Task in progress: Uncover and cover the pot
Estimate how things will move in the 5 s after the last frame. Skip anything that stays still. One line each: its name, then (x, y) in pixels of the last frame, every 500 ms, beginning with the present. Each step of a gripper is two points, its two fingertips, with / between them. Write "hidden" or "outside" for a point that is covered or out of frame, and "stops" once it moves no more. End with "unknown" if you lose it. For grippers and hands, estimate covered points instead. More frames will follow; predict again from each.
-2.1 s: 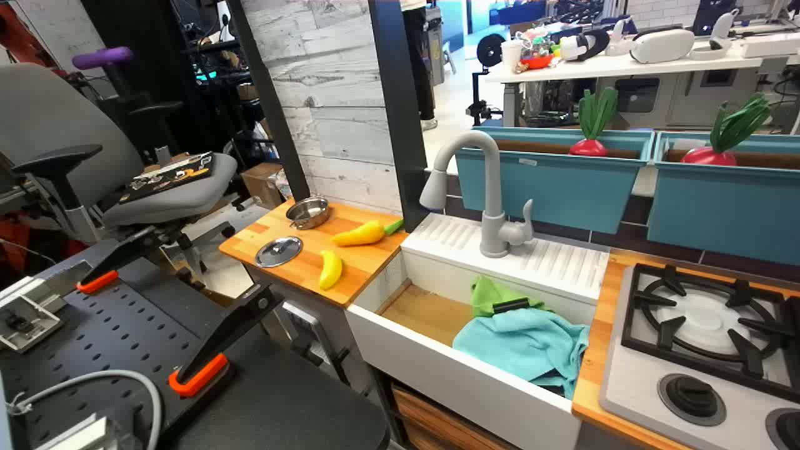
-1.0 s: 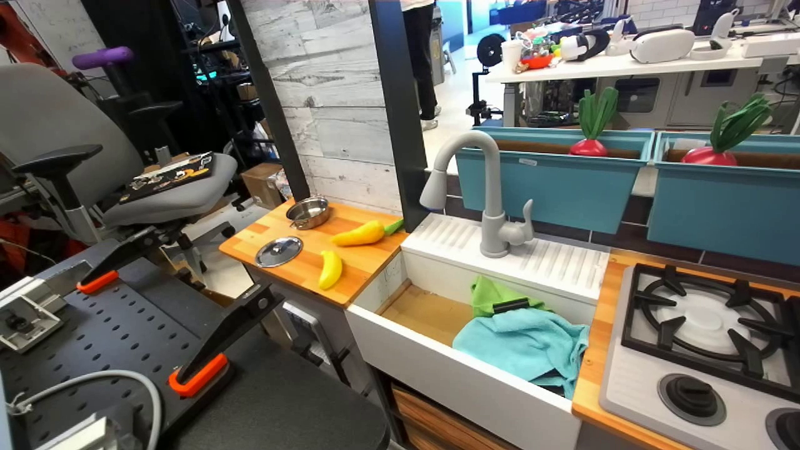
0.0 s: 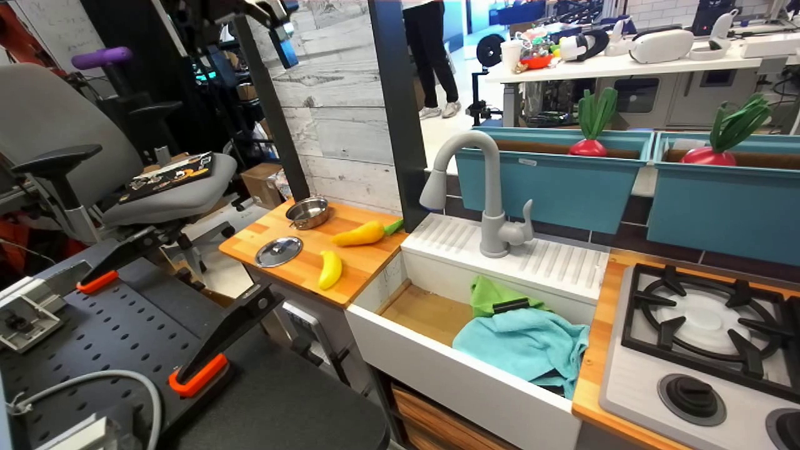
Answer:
gripper: (292, 67)/(236, 85) (301, 87)/(245, 103) (298, 114)/(243, 127) (292, 178)/(241, 188) (305, 210)/(260, 220) (312, 225)/(272, 233) (307, 231)/(268, 238) (304, 235)/(265, 243) (301, 243)/(261, 250) (300, 241)/(277, 245) (310, 238)/(271, 245)

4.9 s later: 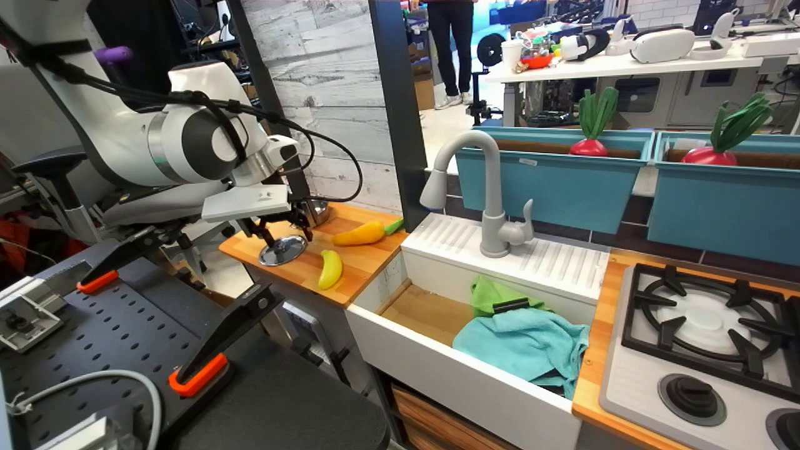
round metal pot lid: (282, 250) (282, 250) (282, 250) (282, 250) (284, 249) (288, 248) (292, 247) (295, 245) (296, 248) (297, 254) (295, 238)
gripper: (308, 239)/(274, 245) (307, 240)/(266, 247) (305, 232)/(263, 241) (302, 228)/(259, 236) (301, 233)/(259, 242) (302, 241)/(265, 249) (297, 244)/(284, 247) (299, 242)/(290, 244) (299, 246)/(291, 248) (301, 251)/(292, 253) (300, 234)/(291, 236)

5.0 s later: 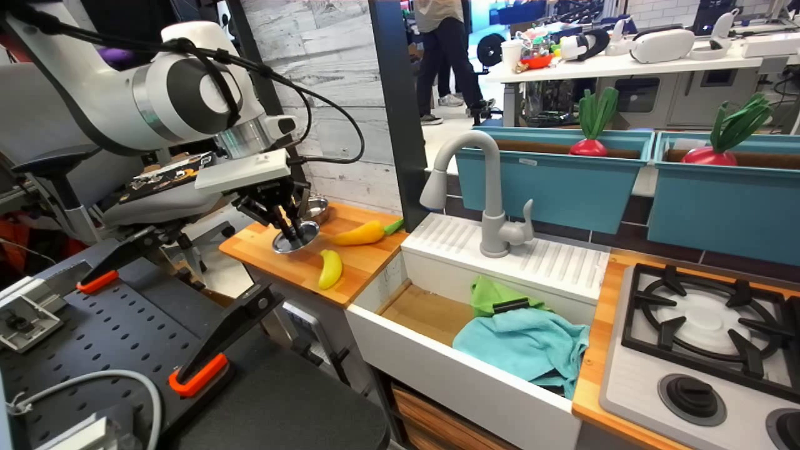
round metal pot lid: (295, 238) (299, 222) (301, 209) (303, 204) stops
gripper: (300, 234)/(291, 236) (303, 218)/(294, 220) (306, 204)/(297, 207) (304, 199)/(295, 202) (306, 204)/(298, 206) (313, 202)/(305, 204) (312, 205)/(304, 207) (319, 202)/(293, 209) (321, 198)/(285, 209) (313, 194)/(275, 207) (305, 193)/(262, 208)

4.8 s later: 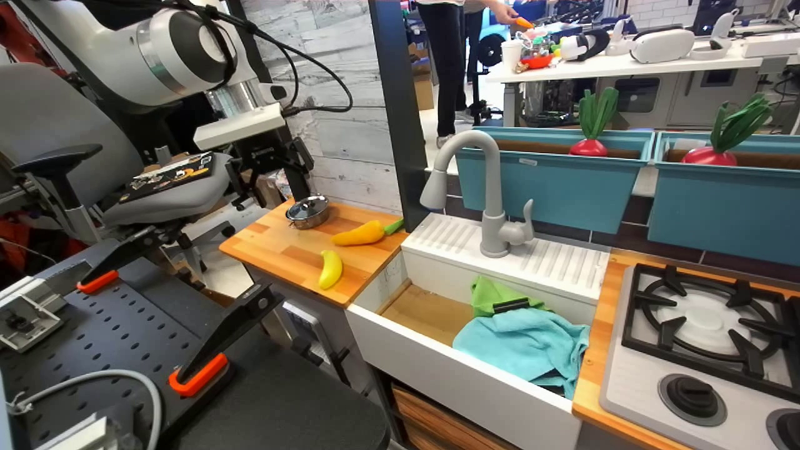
gripper: (308, 192)/(267, 205) (307, 202)/(261, 216) (328, 213)/(279, 223) (327, 214)/(279, 224) (330, 215)/(282, 224) (347, 220)/(301, 225) (357, 227)/(311, 220) (365, 219)/(318, 200) (388, 187)/(341, 162) (411, 179)/(367, 153) (435, 197)/(394, 167)

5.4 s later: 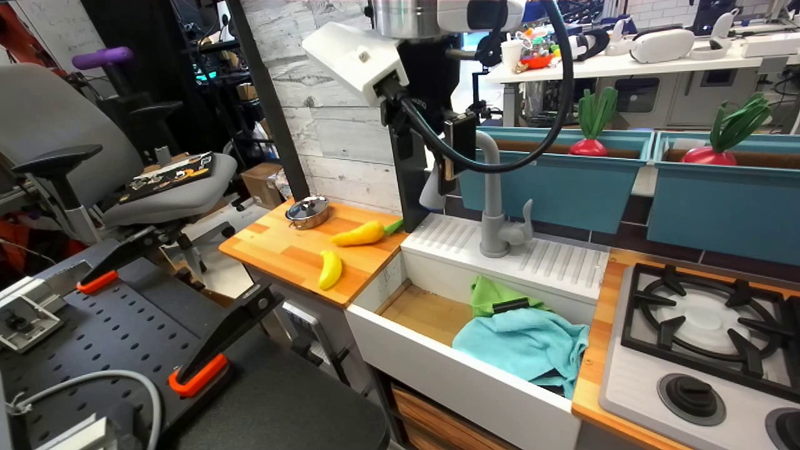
gripper: (444, 194)/(406, 163) (446, 176)/(413, 149) (450, 182)/(427, 164) (442, 182)/(432, 175) (440, 178)/(431, 171) (440, 174)/(431, 168) (440, 173)/(430, 166) (439, 161)/(429, 155) (439, 159)/(419, 148) (436, 160)/(398, 141) (412, 161)/(372, 146)

